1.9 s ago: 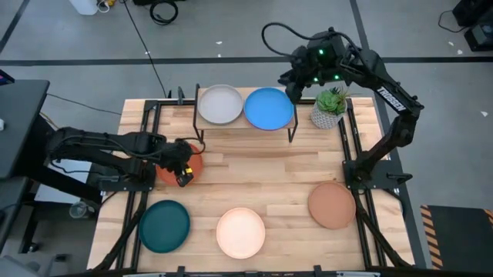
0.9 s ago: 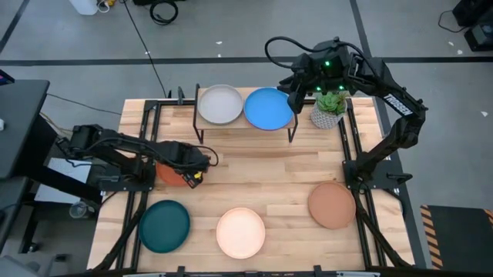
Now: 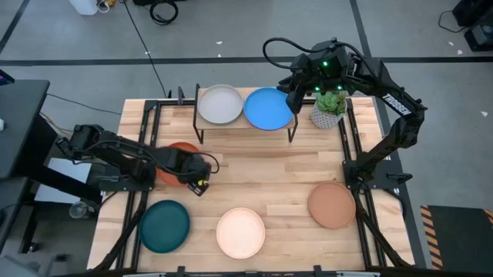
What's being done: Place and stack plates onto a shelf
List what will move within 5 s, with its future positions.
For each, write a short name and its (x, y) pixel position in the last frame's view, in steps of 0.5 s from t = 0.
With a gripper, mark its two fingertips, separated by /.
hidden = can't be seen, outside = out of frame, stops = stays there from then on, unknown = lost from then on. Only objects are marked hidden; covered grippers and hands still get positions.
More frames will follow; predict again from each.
orange plate: (180, 163) (180, 163) (180, 163) (188, 169) (226, 166) (245, 148) (258, 127) (270, 105) stops
robot's left gripper: (190, 179)/(196, 184) (193, 174)/(198, 180) (193, 176)/(196, 181) (196, 186)/(196, 186) (223, 187)/(223, 187) (250, 154)/(250, 154) (263, 137)/(263, 137) (262, 128)/(262, 128) (262, 125)/(261, 128) (248, 132)/(248, 139) (221, 175)/(220, 182)
robot's right gripper: (277, 88)/(279, 84) (275, 88)/(277, 84) (275, 89)/(277, 86) (275, 89)/(277, 86) (275, 90)/(277, 86) (293, 87)/(295, 83) (301, 84)/(304, 81) (301, 84)/(303, 81) (300, 85)/(303, 81) (302, 86)/(305, 83) (298, 96)/(301, 92)

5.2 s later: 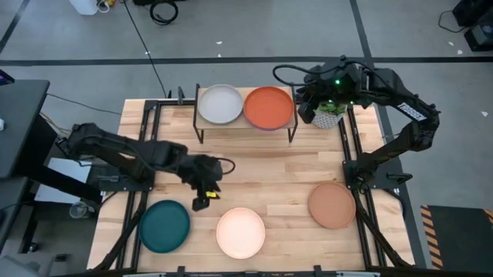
pale pink plate: (240, 232) (240, 232) (240, 232) (240, 232) (240, 232) (241, 232) (243, 190) (235, 142) (221, 106) (221, 99) (221, 101)
robot's left gripper: (220, 191)/(220, 197) (226, 212)/(228, 217) (224, 207)/(228, 210) (225, 209)/(229, 211) (225, 209)/(230, 214) (225, 215)/(226, 215) (229, 191)/(229, 192) (215, 131)/(215, 131) (199, 98)/(199, 98) (202, 92)/(202, 92) (201, 90)/(205, 91)
robot's right gripper: (293, 96)/(296, 92) (287, 94)/(290, 90) (281, 118)/(282, 113) (279, 135)/(279, 130) (274, 134)/(275, 129) (274, 134)/(274, 129) (274, 134)/(274, 129) (273, 133)/(274, 128) (273, 129)/(273, 124) (272, 125)/(273, 120) (273, 122)/(274, 117)

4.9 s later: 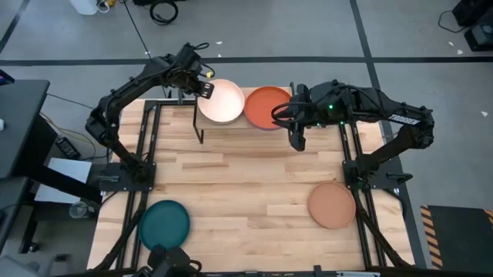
dark teal plate: (164, 226) (164, 226) (164, 226) (164, 226) (164, 226) (164, 226) (164, 227) (178, 228) (227, 205) (256, 146) (271, 99)
robot's left gripper: (201, 92)/(204, 93) (204, 82)/(207, 84) (211, 147)/(211, 151) (202, 187)/(202, 191) (186, 208)/(185, 212) (183, 203)/(181, 207) (183, 203)/(181, 209) (179, 208)/(179, 208) (217, 188)/(217, 188) (245, 123)/(246, 123) (249, 100)/(249, 100)
robot's right gripper: (273, 122)/(274, 117) (273, 121)/(274, 117) (272, 124)/(273, 119) (267, 135)/(267, 130) (266, 134)/(267, 129) (265, 131)/(265, 126) (265, 129)/(265, 125) (265, 129)/(265, 125) (267, 124)/(268, 119) (278, 112)/(279, 107) (277, 116)/(278, 111)

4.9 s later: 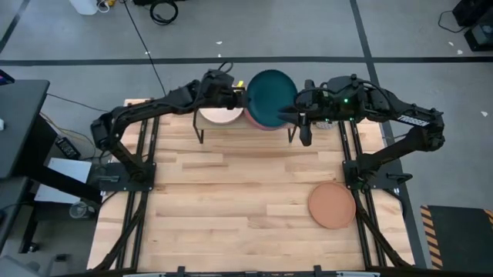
dark teal plate: (271, 99) (268, 99) (269, 102) (269, 105) (269, 107) stops
robot's left gripper: (250, 100)/(250, 100) (245, 98)/(245, 98) (246, 102)/(247, 102) (246, 101)/(250, 101) (246, 107)/(250, 108) (240, 102)/(244, 103) (227, 100)/(231, 104) (226, 115)/(230, 120) (212, 107)/(215, 113) (193, 112)/(195, 118) (192, 113)/(195, 119)
robot's right gripper: (277, 116)/(278, 111) (277, 115)/(278, 111) (277, 116)/(278, 111) (277, 115)/(278, 111) (278, 116)/(279, 111) (278, 116)/(279, 111) (280, 137)/(280, 133) (299, 175)/(298, 171) (313, 188)/(311, 184) (316, 192)/(314, 188) (314, 190)/(314, 190)

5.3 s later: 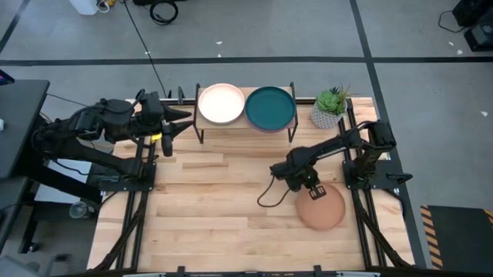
terracotta plate: (320, 206) (289, 189) (265, 164) (260, 144) (263, 133) (264, 134) (264, 135) (265, 135) (252, 122) (225, 105) (221, 101)
robot's left gripper: (192, 114)/(194, 121) (190, 117)/(193, 124) (190, 119)/(193, 125) (224, 135)/(225, 144) (237, 120)/(235, 131) (254, 135)/(249, 138) (252, 141)/(251, 142) (252, 141)/(251, 142) (243, 128)/(242, 130) (219, 114)/(218, 117) (217, 109)/(217, 111)
robot's right gripper: (314, 186)/(314, 185) (290, 168)/(290, 168) (271, 149)/(271, 149) (278, 125)/(279, 125) (279, 121)/(280, 121) (279, 123)/(279, 123) (277, 126)/(279, 125) (275, 122)/(279, 120) (287, 96)/(292, 94) (289, 86)/(294, 83) (288, 88)/(292, 86)

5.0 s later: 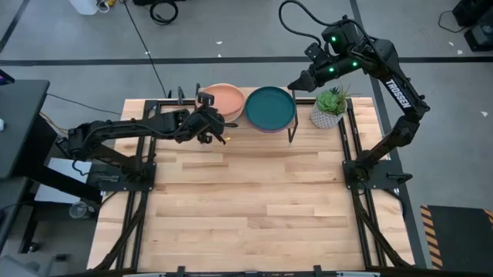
robot's left gripper: (217, 109)/(217, 111) (217, 107)/(217, 110) (223, 109)/(225, 120) (227, 108)/(231, 117) (226, 121)/(227, 127) (215, 123)/(215, 128) (194, 116)/(193, 121) (193, 115)/(192, 120) (192, 115)/(192, 121) (184, 120)/(184, 125) (189, 131)/(189, 135)
robot's right gripper: (288, 88)/(292, 86) (287, 87)/(292, 85) (287, 87)/(292, 85) (287, 87)/(292, 85) (281, 128)/(283, 119) (276, 160)/(275, 149) (274, 147)/(273, 137) (274, 144)/(274, 135) (274, 141)/(274, 132) (286, 120)/(288, 112) (307, 118)/(311, 113)

